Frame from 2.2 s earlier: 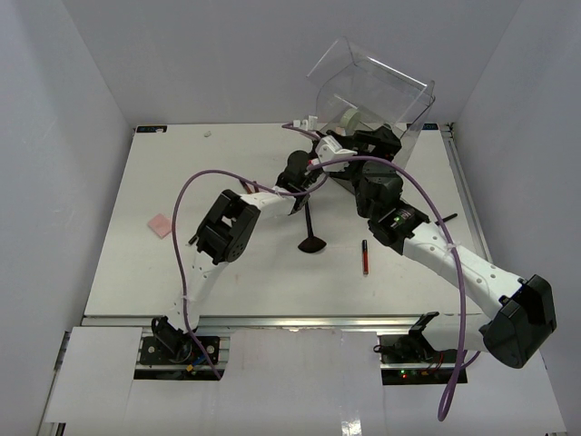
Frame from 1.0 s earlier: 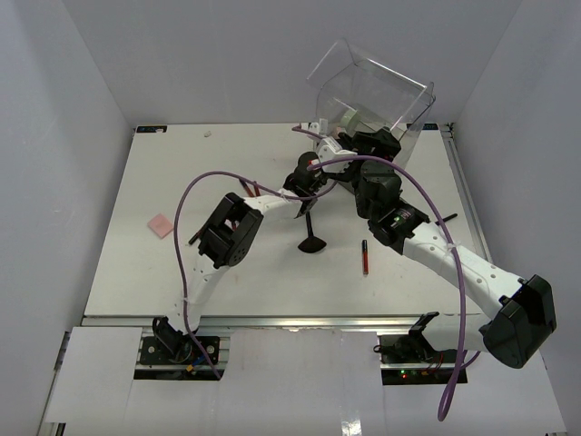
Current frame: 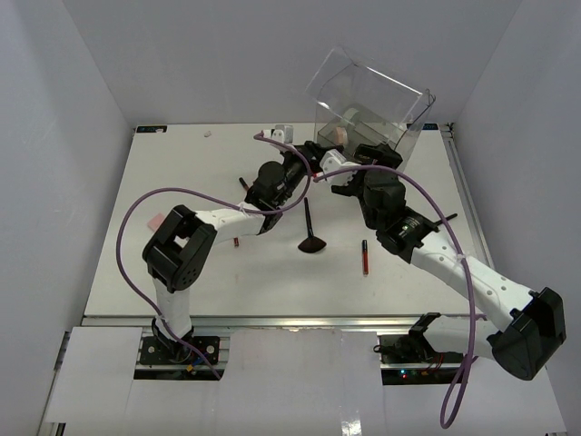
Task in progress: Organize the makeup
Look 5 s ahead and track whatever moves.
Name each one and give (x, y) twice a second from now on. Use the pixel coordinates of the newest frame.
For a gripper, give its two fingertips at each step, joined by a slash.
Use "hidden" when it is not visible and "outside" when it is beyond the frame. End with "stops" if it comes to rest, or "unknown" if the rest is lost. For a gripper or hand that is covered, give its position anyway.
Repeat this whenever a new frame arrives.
robot's left gripper: (320, 144)/(342, 146) (313, 143)/(335, 145) (301, 179)/(322, 181) (321, 181)/(336, 182) (333, 171)/(342, 165) (339, 164)/(342, 162) (337, 168)/(337, 167) (324, 183)/(325, 182) (316, 190)/(321, 187) (305, 185)/(317, 182) (258, 178)/(282, 185)
robot's right gripper: (365, 167)/(383, 143) (366, 210)/(381, 184) (368, 237)/(385, 213) (375, 217)/(385, 204) (377, 221)/(386, 207) (379, 220)/(389, 206) (381, 219)/(391, 205) (381, 221)/(391, 208) (382, 222)/(394, 208) (379, 226)/(395, 210) (362, 264)/(378, 246)

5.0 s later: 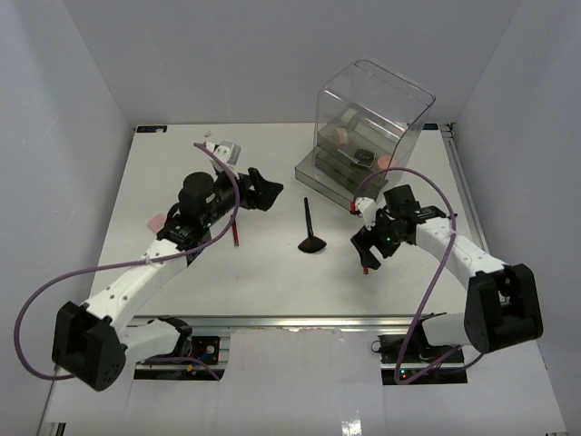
red lip gloss with black cap: (365, 257) (366, 257) (371, 253) (357, 213) (349, 190) (345, 193) (341, 198) stops
red lip gloss with black cap: (234, 231) (234, 231) (234, 231) (234, 231) (234, 231) (234, 231) (234, 231) (233, 231) (274, 199) (314, 160) (319, 166)
robot's left gripper: (258, 178)/(282, 185) (239, 195)/(265, 204) (238, 195)/(265, 204) (242, 203)/(268, 211) (244, 217)/(267, 222) (238, 226)/(259, 228) (229, 230)/(243, 228) (231, 225)/(235, 225) (278, 187)/(281, 187) (327, 154)/(330, 152) (323, 160)/(333, 153)
robot's right gripper: (362, 264)/(378, 246) (361, 268)/(374, 256) (370, 259)/(371, 258) (354, 234)/(354, 231) (344, 184)/(347, 180) (340, 193)/(349, 180) (343, 221)/(350, 205) (347, 221)/(354, 205) (352, 218)/(361, 202) (357, 215)/(367, 200) (357, 215)/(366, 200)

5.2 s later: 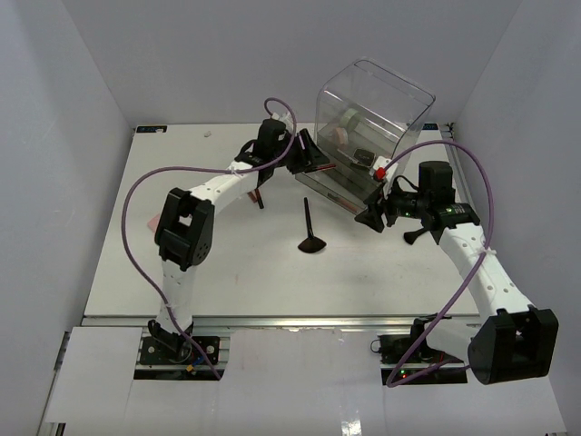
red lip gloss with black cap: (320, 168) (325, 182) hidden hidden (326, 181) (326, 181) hidden hidden hidden hidden hidden
dark red lip gloss with black cap: (258, 194) (258, 194) (258, 194) (259, 195) (264, 196) (270, 197) stops
robot's left gripper: (316, 164)/(328, 159) (215, 186)/(243, 190) (194, 197)/(224, 199) (193, 197)/(224, 199) (193, 197)/(224, 199) (194, 198)/(225, 199) (195, 198)/(226, 200) (202, 198)/(232, 201) (232, 208)/(255, 213) (221, 207)/(244, 208) (202, 209)/(228, 208)
robot's right gripper: (354, 217)/(363, 202) (279, 207)/(287, 191) (255, 187)/(272, 178) (255, 186)/(268, 181) (259, 188)/(269, 184) (266, 197)/(276, 193) (265, 202)/(279, 193) (271, 199)/(280, 182) (314, 197)/(322, 177) (285, 207)/(296, 193) (264, 194)/(278, 188)

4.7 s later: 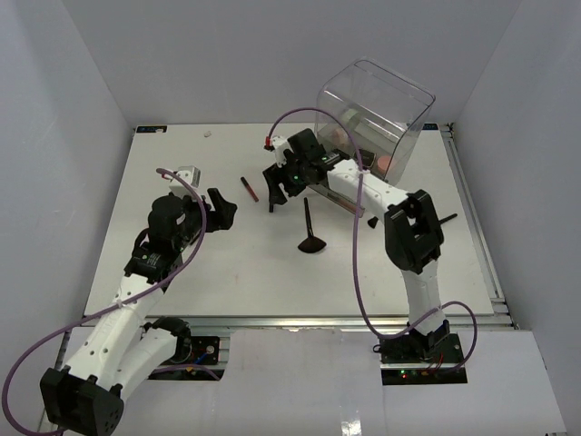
dark red lip gloss with black cap: (271, 197) (271, 197) (280, 200) (281, 197) (311, 184) (340, 181) hidden hidden hidden hidden (340, 193)
coral lip gloss with black cap: (250, 189) (250, 189) (250, 189) (250, 189) (250, 189) (250, 189) (250, 189) (247, 189) (251, 198) (284, 191) (324, 179)
robot's left gripper: (211, 205)/(235, 205) (201, 208)/(227, 207) (201, 208)/(227, 207) (215, 215)/(239, 215) (227, 219)/(247, 211) (236, 196)/(255, 186) (241, 192)/(255, 185) (241, 187)/(248, 184) (246, 195)/(248, 195) (296, 169)/(298, 168) (325, 164)/(333, 158)
robot's right gripper: (272, 202)/(286, 191) (267, 195)/(280, 190) (272, 194)/(276, 192) (272, 204)/(274, 203) (292, 169)/(293, 167) (326, 175)/(334, 165) (323, 199)/(332, 184) (329, 205)/(338, 190) (328, 210)/(336, 196) (336, 206)/(344, 191) (348, 202)/(357, 188)

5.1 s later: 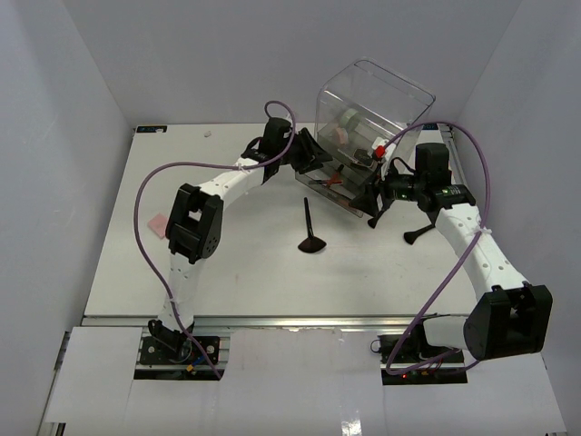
coral lip gloss with black cap: (335, 175) (319, 166) (317, 164) (320, 168) (322, 169) (322, 169) (322, 169) (322, 169) (316, 165) (311, 163) hidden
dark red lip gloss with black cap: hidden (201, 232) (201, 232) (201, 232) (205, 231) (255, 201) (328, 171) (335, 175) (338, 175) hidden hidden
robot's left gripper: (323, 165)/(331, 158) (235, 180)/(258, 188) (201, 209)/(216, 217) (202, 217)/(211, 221) (208, 219)/(211, 220) (263, 183)/(265, 182) (327, 152)/(328, 151) (324, 156)/(332, 148) (310, 141)/(311, 141) (265, 187)/(266, 187) (228, 207)/(236, 211)
robot's right gripper: (348, 202)/(357, 188) (345, 234)/(346, 205) (343, 247)/(340, 216) (343, 246)/(339, 217) (343, 246)/(340, 218) (343, 240)/(343, 213) (350, 236)/(356, 209) (352, 234)/(360, 207) (353, 231)/(360, 211) (318, 218)/(321, 212) (324, 202)/(334, 186)

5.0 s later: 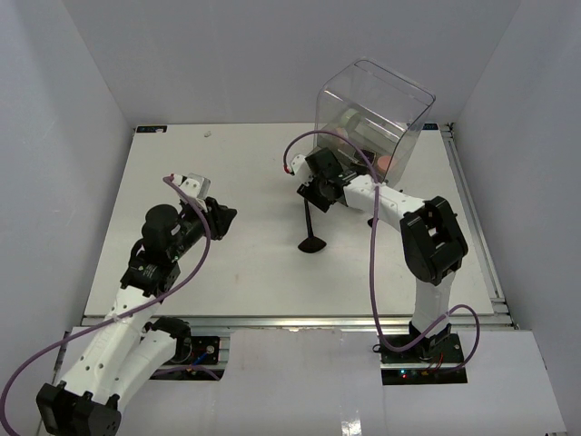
robot's left gripper: (227, 206)/(236, 209) (228, 210)/(242, 215) (254, 216)/(263, 220) (309, 189)/(313, 187) (337, 161)/(342, 157) (342, 154)/(345, 151) (343, 149)/(344, 148) (340, 151)/(340, 150) (328, 146)/(329, 145) (321, 140)/(321, 139) (321, 139)/(322, 138)
robot's right gripper: (323, 202)/(333, 187) (335, 189)/(348, 169) (327, 193)/(340, 172) (363, 200)/(372, 188) (365, 205)/(373, 192) (366, 204)/(374, 192) (367, 204)/(375, 191) (368, 203)/(377, 191) (376, 197)/(390, 183) (373, 176)/(384, 170) (368, 161)/(376, 158)

